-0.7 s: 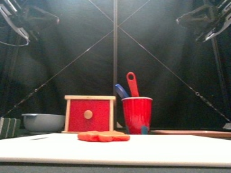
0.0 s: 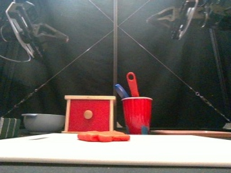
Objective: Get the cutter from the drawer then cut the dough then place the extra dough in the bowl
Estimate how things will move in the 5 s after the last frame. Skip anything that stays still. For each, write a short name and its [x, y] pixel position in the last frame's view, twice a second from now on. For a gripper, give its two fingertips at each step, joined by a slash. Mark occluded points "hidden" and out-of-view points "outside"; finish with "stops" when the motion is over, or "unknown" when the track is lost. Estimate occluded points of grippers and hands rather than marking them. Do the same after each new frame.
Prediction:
robot's left gripper: [65, 40]/[64, 38] [67, 68]/[69, 50] [70, 90]/[79, 71] [74, 104]/[87, 86] [78, 112]/[93, 94] [79, 118]/[94, 101] [82, 120]/[95, 106] [82, 121]/[94, 109] [80, 122]/[93, 109] [76, 122]/[91, 108] [73, 121]/[89, 105]
robot's right gripper: [149, 21]/[149, 21] [119, 40]/[119, 40] [102, 65]/[102, 66] [96, 88]/[96, 88] [98, 97]/[98, 97] [97, 98]/[97, 98] stops

